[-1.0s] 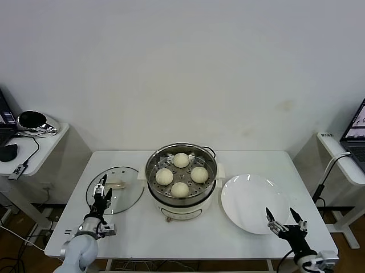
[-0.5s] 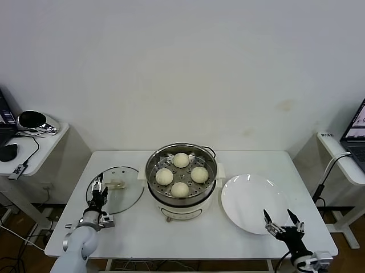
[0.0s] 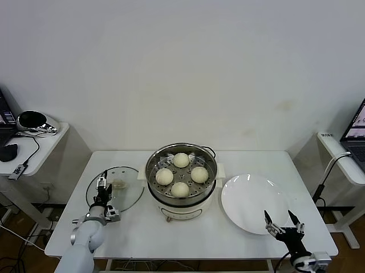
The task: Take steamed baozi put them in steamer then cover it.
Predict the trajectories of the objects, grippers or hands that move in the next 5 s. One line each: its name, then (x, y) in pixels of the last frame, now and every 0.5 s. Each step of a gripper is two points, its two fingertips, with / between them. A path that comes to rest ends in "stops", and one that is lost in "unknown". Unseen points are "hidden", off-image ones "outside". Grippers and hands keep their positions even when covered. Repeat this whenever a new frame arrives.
glass lid with cream handle: (115, 190) (115, 190) (115, 190) (115, 190) (109, 190) (103, 190) (98, 183) (122, 170) (166, 160) (184, 162) (185, 166)
robot's left gripper: (106, 158)/(111, 172) (106, 154)/(111, 168) (105, 152)/(112, 165) (108, 156)/(112, 165) (109, 161)/(109, 163) (98, 163)/(99, 164) (83, 152)/(85, 154) (105, 141)/(106, 143) (156, 127)/(157, 128) (181, 129)/(182, 131) (181, 134)/(181, 135)
robot's right gripper: (291, 203)/(268, 202) (293, 205)/(270, 204) (293, 206)/(270, 205) (293, 206)/(270, 206) (295, 206)/(272, 205) (297, 200)/(274, 199) (297, 196)/(273, 194) (300, 198)/(275, 195) (300, 203)/(276, 200) (298, 204)/(274, 201) (298, 204)/(274, 201)

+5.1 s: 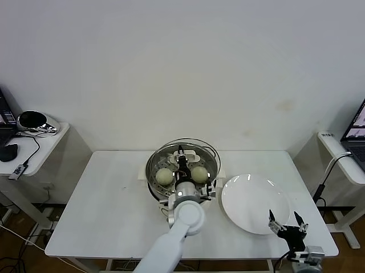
robot's left gripper: (181, 134)/(182, 136) (178, 137)/(178, 139) (177, 139)/(178, 141) (177, 139)/(177, 140) (176, 139)/(176, 141) (178, 135)/(180, 147) (176, 130)/(181, 147) (164, 136)/(172, 154) (122, 153)/(144, 166) (115, 181)/(140, 187) (106, 197)/(132, 202)
robot's right gripper: (298, 204)/(274, 201) (297, 205)/(273, 203) (295, 206)/(271, 204) (294, 207)/(270, 204) (294, 207)/(270, 204) (294, 207)/(270, 205) (294, 207)/(270, 205) (290, 207)/(266, 205) (282, 204)/(258, 204) (274, 207)/(250, 207) (273, 211)/(249, 211)

